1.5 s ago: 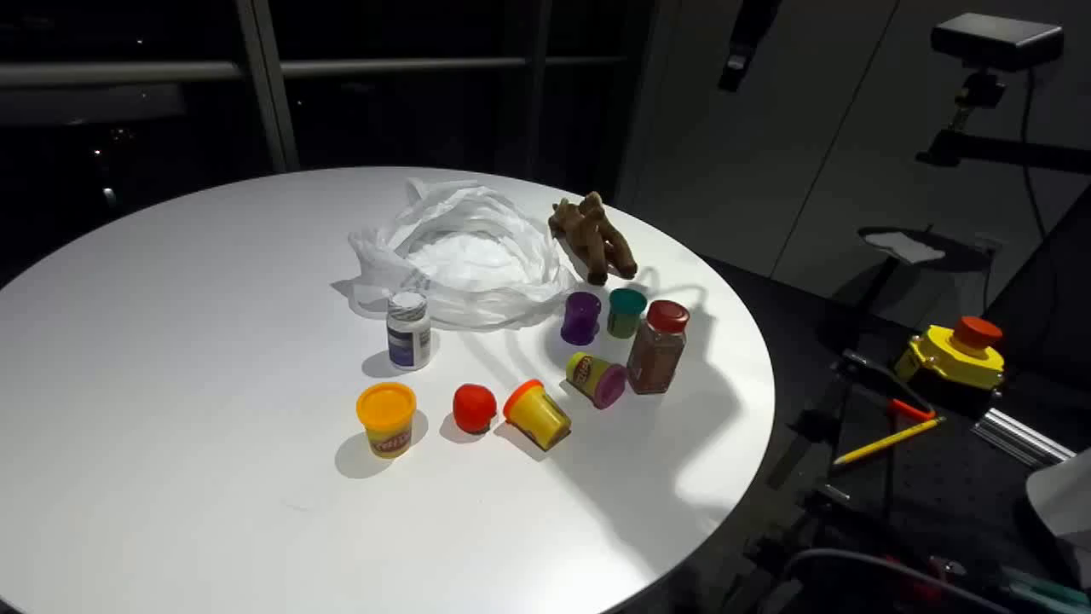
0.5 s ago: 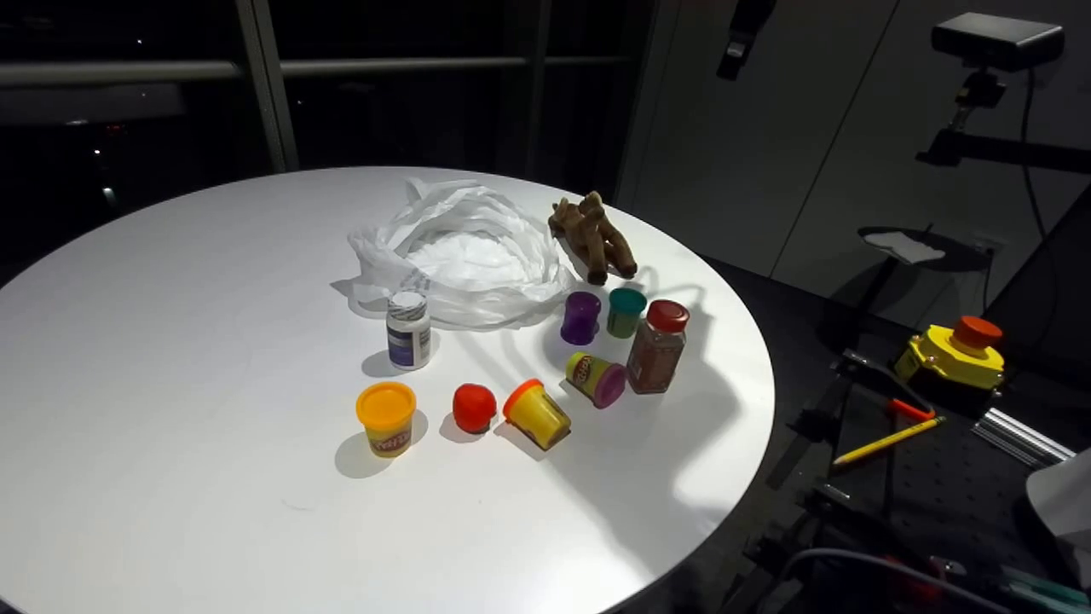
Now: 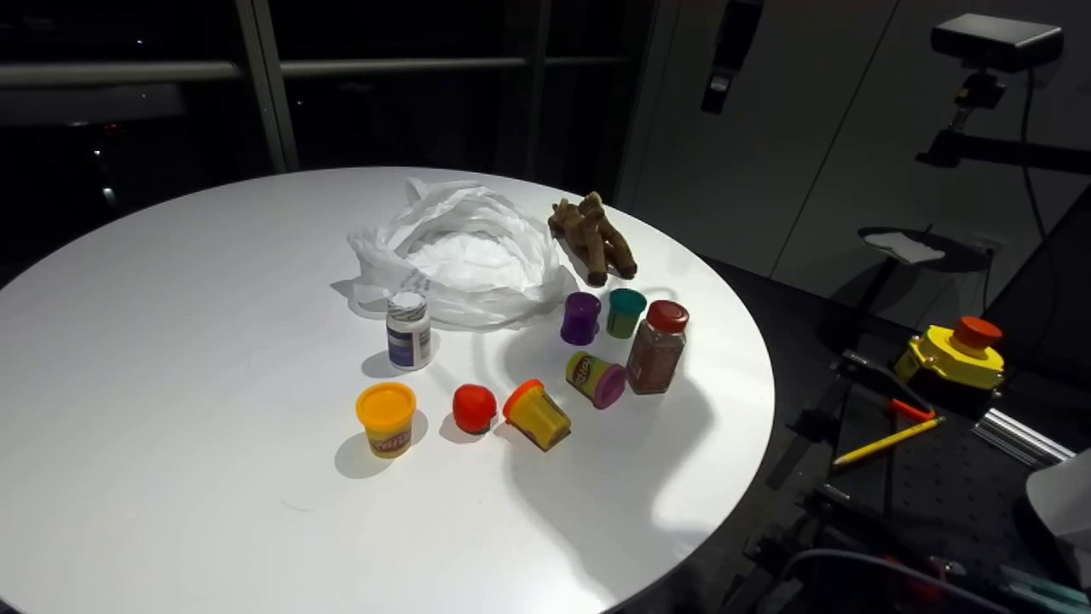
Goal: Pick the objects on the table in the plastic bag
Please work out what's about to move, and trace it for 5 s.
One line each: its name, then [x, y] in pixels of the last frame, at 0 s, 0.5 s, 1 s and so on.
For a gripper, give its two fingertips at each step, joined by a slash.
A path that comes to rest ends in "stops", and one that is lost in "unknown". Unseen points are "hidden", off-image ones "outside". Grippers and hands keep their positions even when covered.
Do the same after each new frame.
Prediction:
purple play-dough tub: [581, 317] [581, 317] [581, 317] [581, 317] [581, 317] [570, 283] [557, 243] [545, 204] [491, 222] [460, 230] [452, 234]
gripper: [713, 92]/[711, 111] [655, 176]/[660, 204] [607, 240]/[609, 273] [600, 285]/[604, 324] [587, 285]/[587, 325] [583, 298]/[582, 333] [587, 280]/[584, 301] [553, 190]/[547, 211] [492, 209]/[481, 229] [464, 215]/[452, 234] [460, 223]/[447, 241]

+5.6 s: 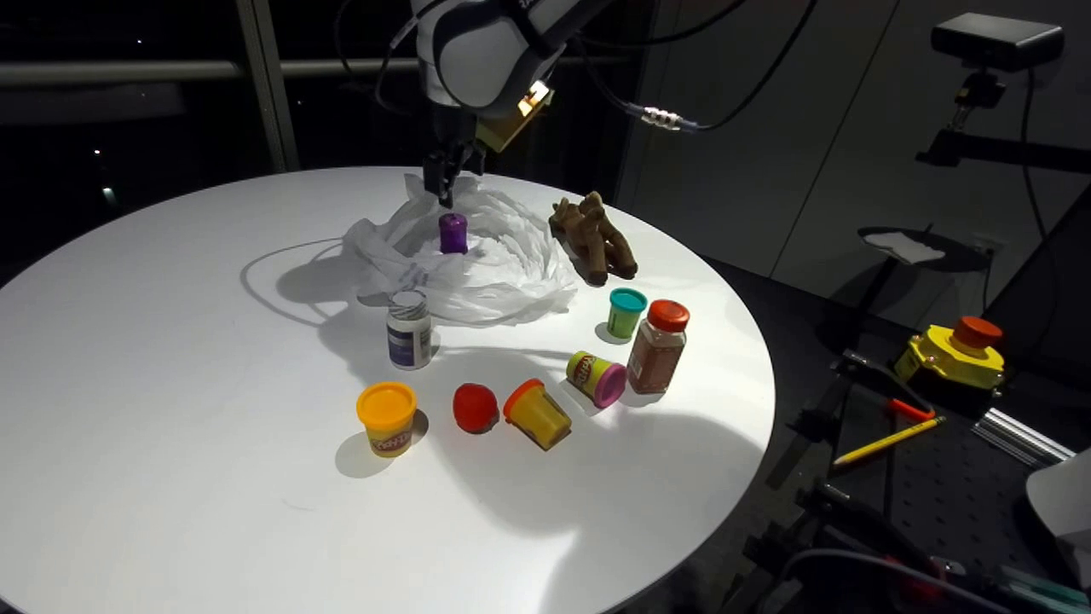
green tub with teal lid: [626, 312] [626, 312] [626, 312] [626, 312] [626, 312] [626, 312] [626, 312] [628, 311] [629, 290] [602, 235] [546, 209]
gripper: [476, 172]/[449, 203] [521, 160]/[484, 187] [598, 218]/[552, 243] [668, 257]/[616, 274] [660, 263]/[608, 272] [656, 278]/[604, 290] [648, 289]/[598, 304] [640, 304]/[598, 318] [646, 301]/[620, 309] [615, 217]/[588, 225] [544, 207]/[522, 216]

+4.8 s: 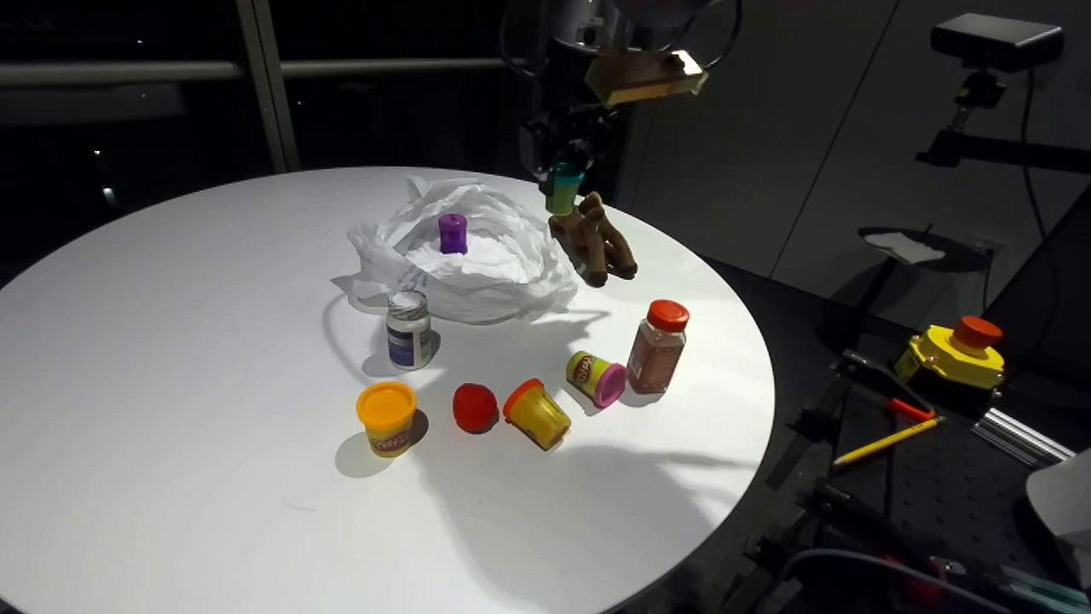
green tub with teal lid: [563, 193] [521, 233] [501, 226] stops
gripper: [569, 186]/[545, 194] [526, 231]/[505, 240] [508, 220]/[488, 228] [511, 224]/[485, 235] [525, 164]/[485, 177] [568, 159]/[525, 173] [648, 204]/[591, 217] [690, 246]/[623, 251] [704, 275]/[640, 285] [701, 296]/[645, 317] [700, 316]/[648, 341]

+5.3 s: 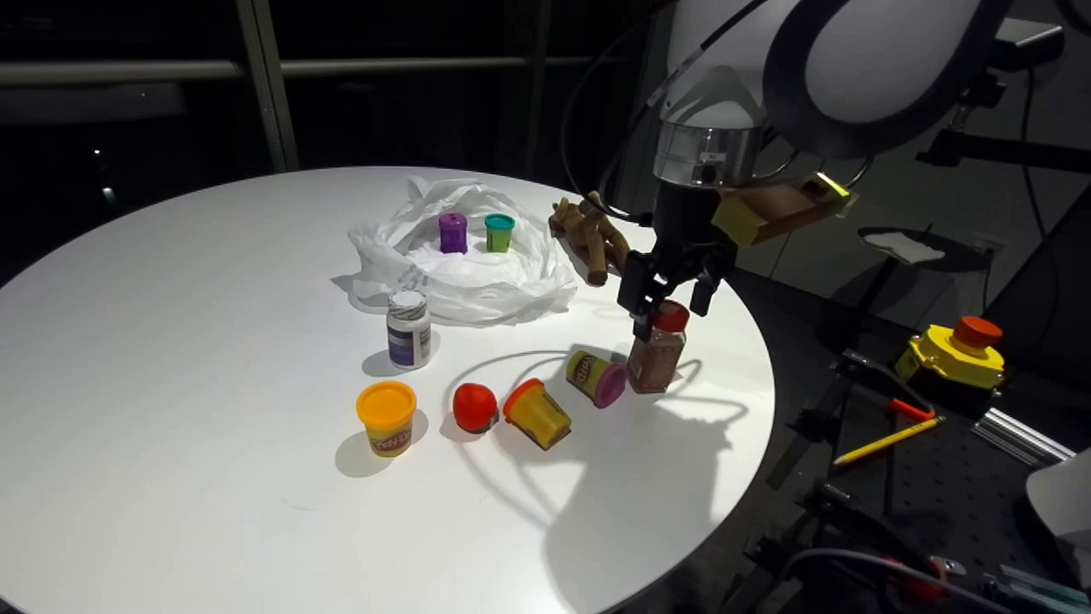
spice jar with red lid: [658, 348] [664, 348] [628, 279] [591, 206] [543, 221] [528, 232] stops
gripper: [694, 313]/[643, 337] [679, 328]/[649, 342] [665, 298]/[637, 311] [604, 187]/[579, 196] [544, 221]/[520, 231] [535, 222]/[512, 231] [545, 210]/[514, 225] [555, 167]/[516, 185] [558, 182]/[521, 208] [598, 278]/[569, 317] [603, 316]/[577, 359]

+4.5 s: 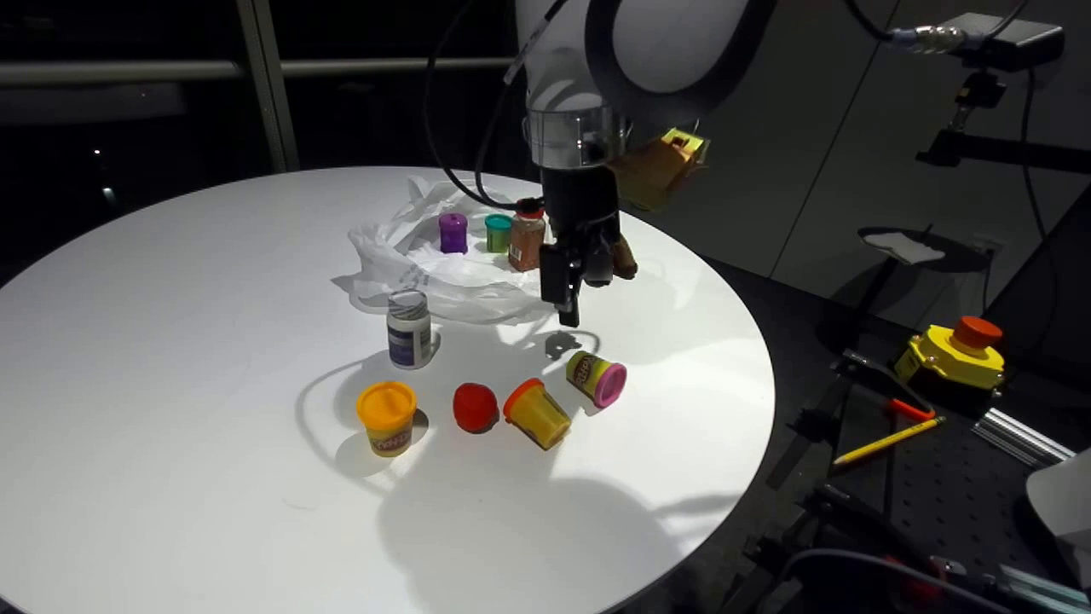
yellow tub with pink lid: [597, 379] [597, 379] [598, 377] [601, 369] [563, 286] [522, 225] [499, 249] [493, 264] stops
gripper: [600, 282]/[571, 321] [603, 318]/[578, 361] [613, 350]/[590, 395] [610, 369]/[598, 395] [577, 273]/[563, 293] [529, 223]/[513, 240] [505, 243]/[488, 258] [492, 231]/[462, 257] [476, 183]/[436, 211] [518, 232]/[473, 269] [575, 317]/[540, 371]

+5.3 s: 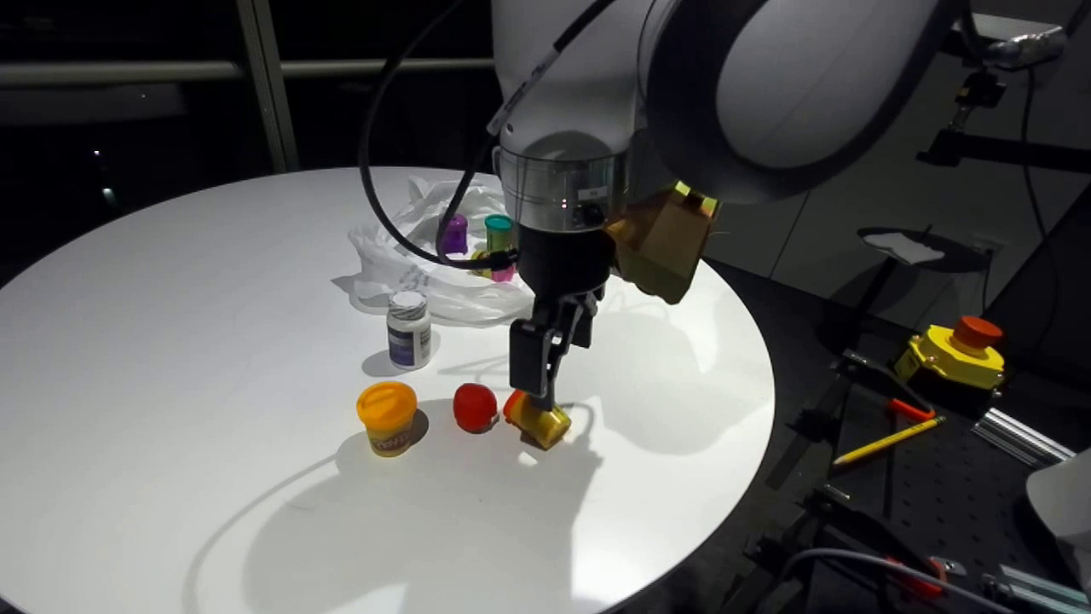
yellow tub with red-orange lid: [537, 414] [537, 414] [541, 411] [541, 383] [532, 332] [500, 291] [472, 267] [450, 246] [438, 242] [436, 252] [435, 256]
gripper: [577, 345]/[543, 403] [566, 380]/[534, 439] [551, 394]/[528, 433] [547, 394]/[533, 419] [538, 324]/[523, 344] [511, 293]/[495, 311] [466, 261]/[446, 276] [440, 249]/[420, 264] [458, 233]/[438, 249] [470, 188]/[430, 216] [461, 144]/[415, 169]

